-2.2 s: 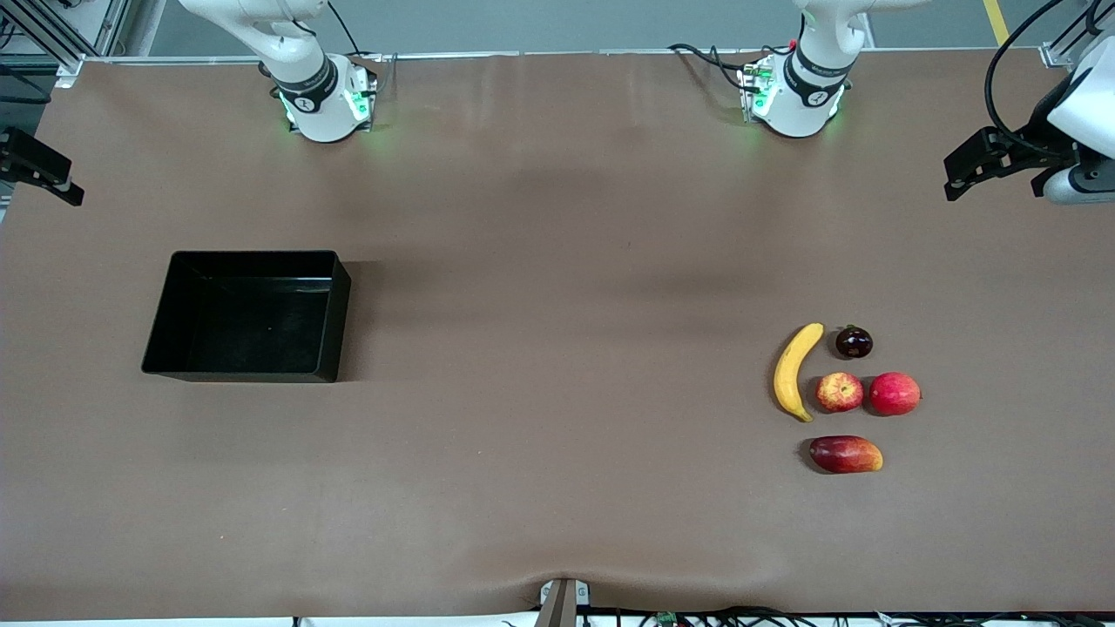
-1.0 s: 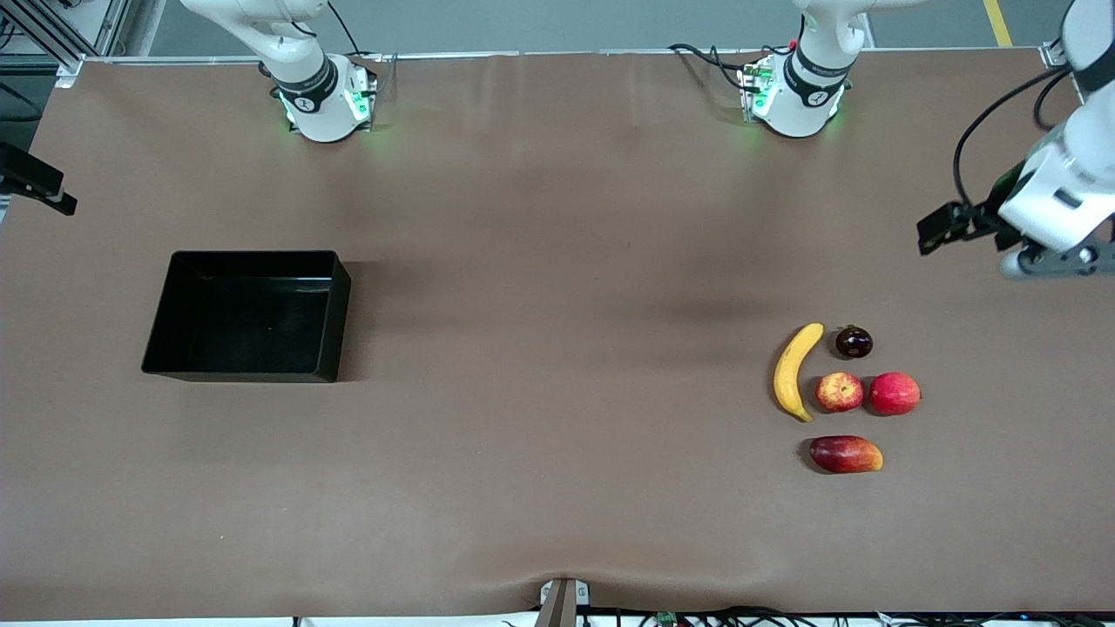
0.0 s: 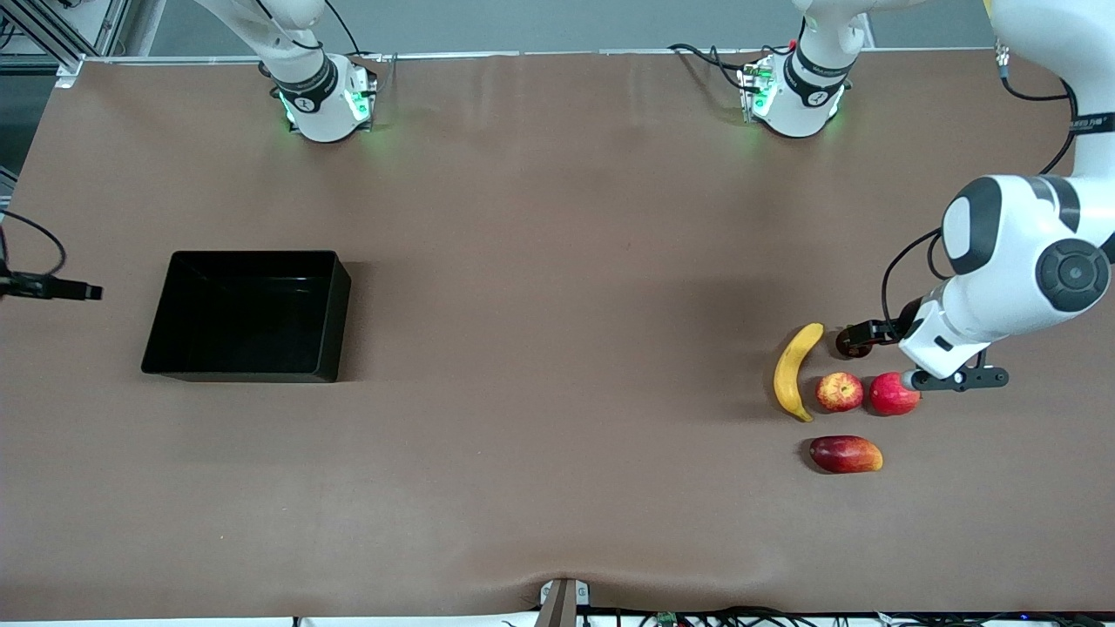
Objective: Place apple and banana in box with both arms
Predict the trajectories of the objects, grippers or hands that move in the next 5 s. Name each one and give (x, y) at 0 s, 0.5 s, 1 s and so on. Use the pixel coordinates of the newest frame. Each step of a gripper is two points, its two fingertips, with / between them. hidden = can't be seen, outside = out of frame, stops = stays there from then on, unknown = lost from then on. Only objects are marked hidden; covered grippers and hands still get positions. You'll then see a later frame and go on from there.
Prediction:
black box: (247, 315) (247, 315) (248, 312) (255, 307) (315, 323) (442, 326) (557, 320) (590, 321) stops
red-yellow apple: (840, 392) (840, 392) (840, 392) (840, 392) (840, 392) (842, 388) (853, 372) (818, 346) (760, 320) (669, 308) hidden
robot's left gripper: (855, 342)/(908, 340) (839, 359)/(889, 357) (828, 377)/(876, 374) (820, 386)/(867, 384) (815, 391)/(860, 388) (823, 393)/(858, 391) (841, 374)/(880, 373) (822, 336)/(864, 334) (740, 317)/(780, 308) (646, 316)/(683, 305) (624, 327)/(659, 317)
robot's right gripper: (47, 287)/(97, 293) (126, 328)/(169, 325) (153, 320)/(170, 317) (165, 310)/(167, 310) (213, 325)/(215, 325) (361, 317)/(363, 317) (483, 307)/(486, 307) (509, 311)/(518, 312) (480, 299)/(525, 303) (319, 312)/(375, 322) (133, 306)/(194, 307)

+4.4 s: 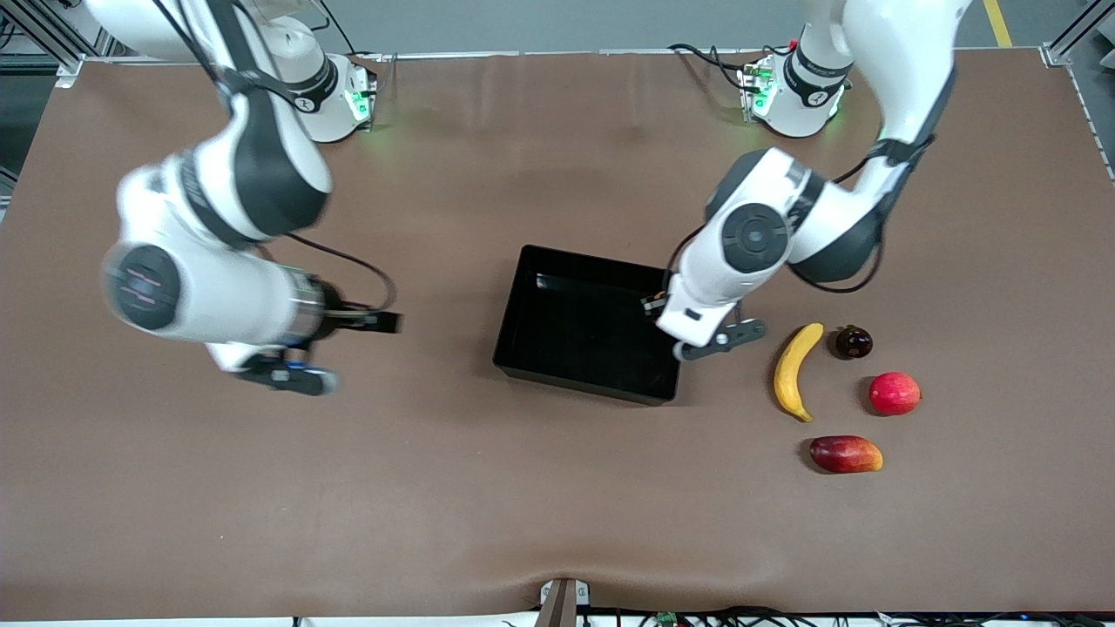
red-yellow apple: (669, 308) hidden hidden hidden hidden hidden (641, 317) stops
yellow banana: (793, 371) (793, 371) (793, 371) (793, 371) (793, 371) (793, 371) (793, 371) (793, 371) (793, 371) (791, 373) (770, 366)
robot's left gripper: (657, 313)/(694, 301) (627, 327)/(662, 317) (618, 322)/(651, 312) (620, 323)/(653, 314) (617, 328)/(661, 314) (674, 333)/(729, 322) (772, 351)/(830, 355) (797, 360)/(850, 370) (768, 361)/(814, 374) (773, 365)/(793, 371) (754, 364)/(774, 369)
robot's right gripper: (346, 311)/(400, 321) (158, 310)/(220, 312) (34, 249)/(105, 251) (15, 193)/(91, 191) (11, 209)/(88, 207) (21, 202)/(96, 200) stops

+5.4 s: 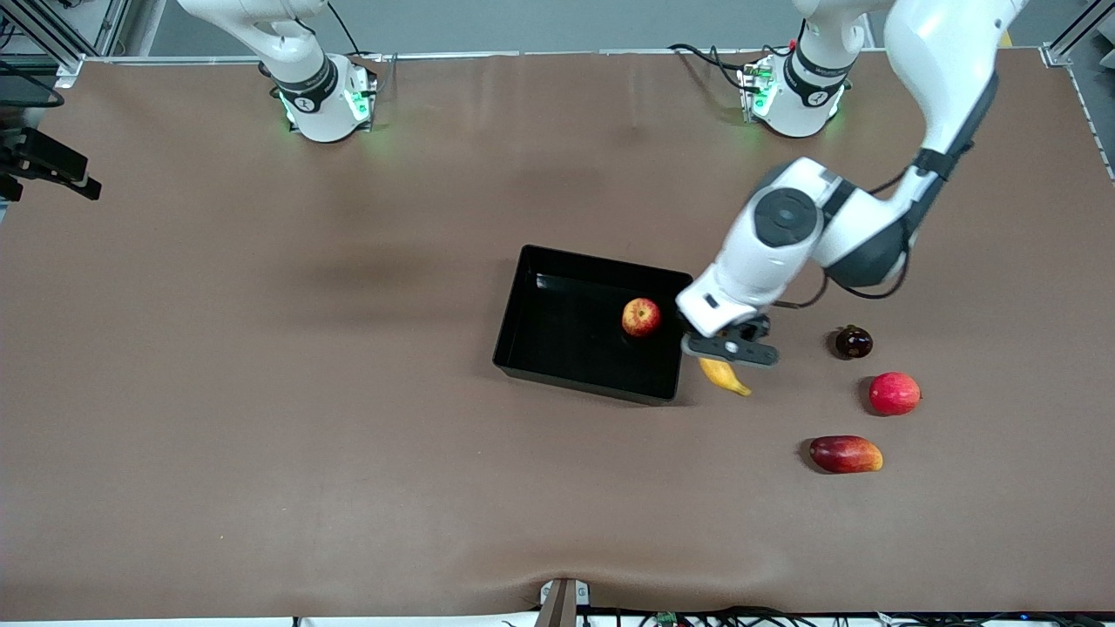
yellow banana: (720, 345) (627, 317) (578, 308) (564, 314) stops
robot's left gripper: (696, 338)/(716, 342) (604, 311)/(625, 314) (555, 308)/(574, 310) (547, 316)/(565, 317) (542, 319)/(559, 322) (541, 322)/(566, 325) (551, 334)/(601, 335) (675, 304)/(740, 300) (858, 292)/(936, 291) (965, 258)/(1050, 252) (949, 210)/(1031, 204)

